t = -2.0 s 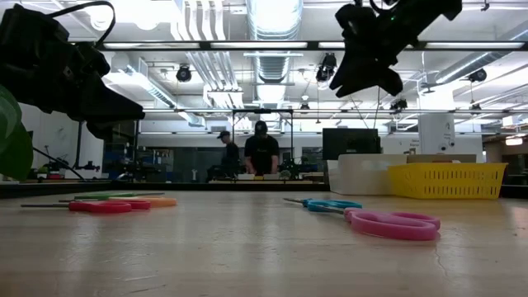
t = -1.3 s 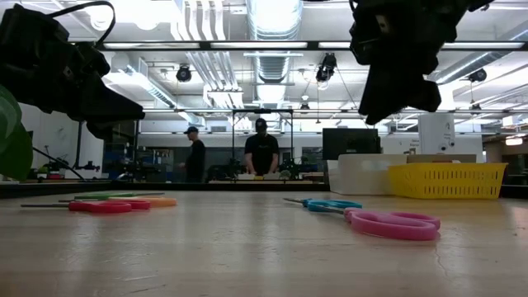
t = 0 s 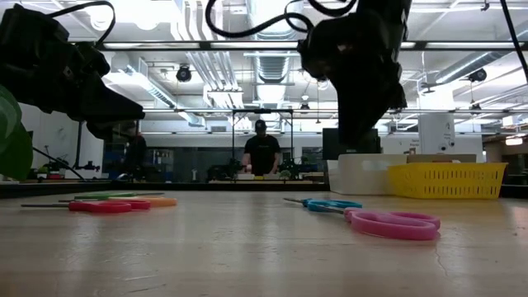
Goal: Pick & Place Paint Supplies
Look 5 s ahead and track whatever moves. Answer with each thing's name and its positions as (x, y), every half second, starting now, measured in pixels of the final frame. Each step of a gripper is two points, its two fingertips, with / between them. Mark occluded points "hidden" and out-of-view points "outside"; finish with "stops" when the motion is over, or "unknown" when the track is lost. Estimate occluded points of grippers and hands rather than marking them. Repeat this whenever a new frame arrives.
blue scissors: (327, 205) (326, 205) (325, 205) (325, 205) (317, 188) (322, 153) (372, 113) (428, 116) (443, 143) (452, 159) hidden
robot's right gripper: (342, 143)/(348, 147) (337, 188)/(343, 188) (339, 207)/(344, 205) (342, 208)/(342, 208) (333, 203)/(334, 203) (323, 155)/(324, 155) (385, 112)/(385, 112) (440, 113)/(439, 113) (452, 145)/(451, 145) (453, 164)/(453, 164) (458, 171)/(452, 167)

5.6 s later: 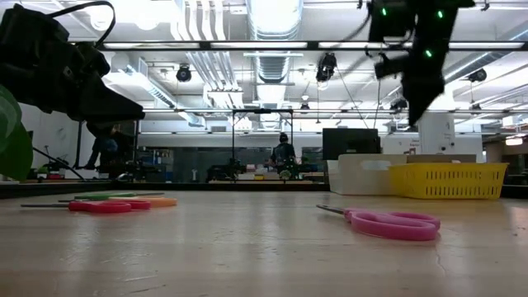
pink scissors: (388, 223) (388, 223) (388, 223) (388, 223) (388, 223) (389, 223) (390, 223) (396, 224) (402, 224) (403, 163) (416, 102)
robot's right gripper: (413, 129)/(413, 125) (389, 91)/(395, 95) (408, 103)/(417, 110) (387, 140)/(402, 145) (407, 169)/(425, 172) (420, 197)/(437, 198) (422, 228)/(439, 226) (433, 231)/(444, 230) (438, 231)/(438, 231) (432, 176)/(432, 176) (423, 102)/(423, 102)

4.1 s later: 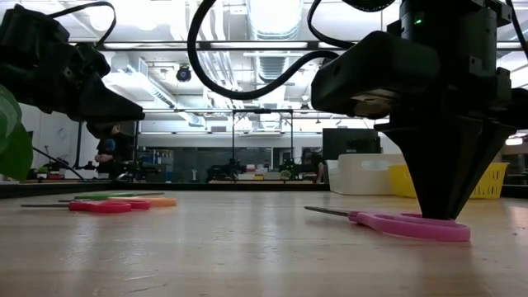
pink scissors: (402, 224) (404, 140) (422, 93) (443, 87) (448, 112) (447, 147) (446, 154) (446, 156) (446, 158) hidden hidden
robot's right gripper: (437, 228)/(437, 228) (429, 149)/(429, 149) (430, 93)/(430, 93) (443, 82)/(443, 82) (453, 117)/(453, 117) (451, 145)/(451, 145) (449, 157)/(449, 157) (449, 151)/(449, 150) (453, 156)/(453, 156) (459, 167)/(457, 166) (456, 162)/(453, 160)

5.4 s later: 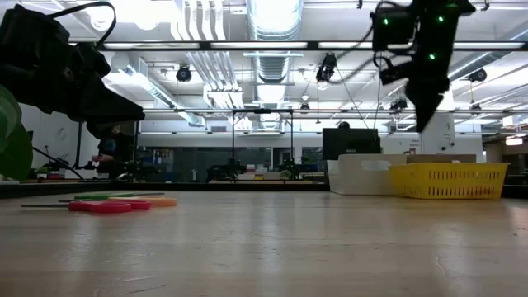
orange scissors: (134, 201) (134, 201) (134, 201) (134, 201) (133, 201) (132, 201) (132, 201) (133, 201) (146, 201) (185, 200) (188, 200)
robot's right gripper: (421, 134)/(421, 133) (334, 92)/(335, 94) (273, 93)/(272, 93) (203, 114)/(203, 115) (155, 146)/(155, 146) (152, 197)/(151, 195) (152, 176)/(152, 174) (160, 197)/(160, 195) (181, 204)/(179, 202) (221, 203)/(218, 202) (225, 204)/(222, 203)

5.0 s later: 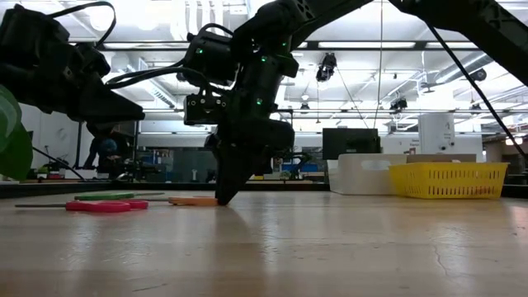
orange scissors: (188, 200) (201, 200) (219, 184) (251, 151) (303, 94) (370, 101) (441, 125) (442, 140) (446, 158) (449, 165) hidden
robot's right gripper: (225, 204)/(222, 203) (223, 205)/(223, 205) (229, 197)/(229, 197) (267, 145)/(267, 145) (319, 87)/(318, 88) (390, 80)/(390, 80) (468, 124)/(467, 123) (469, 137)/(468, 137) (476, 160)/(475, 160) (474, 165)/(474, 165) (478, 166)/(469, 164)

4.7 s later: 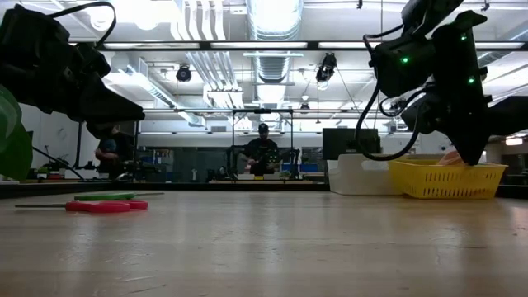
robot's left gripper: (144, 117)/(141, 112) (144, 117)/(141, 112) (144, 117)/(141, 112) (144, 117)/(141, 112) (144, 117)/(141, 112) (144, 117)/(141, 112) (144, 117)/(141, 112) (136, 114)/(136, 103) (93, 130)/(98, 124) (80, 176)/(86, 176) (87, 195)/(92, 196)
robot's right gripper: (474, 165)/(473, 165) (477, 166)/(467, 162) (468, 142)/(459, 140) (348, 50)/(346, 53) (329, 21)/(327, 27) (329, 20)/(327, 24) (327, 25)/(325, 30) stops

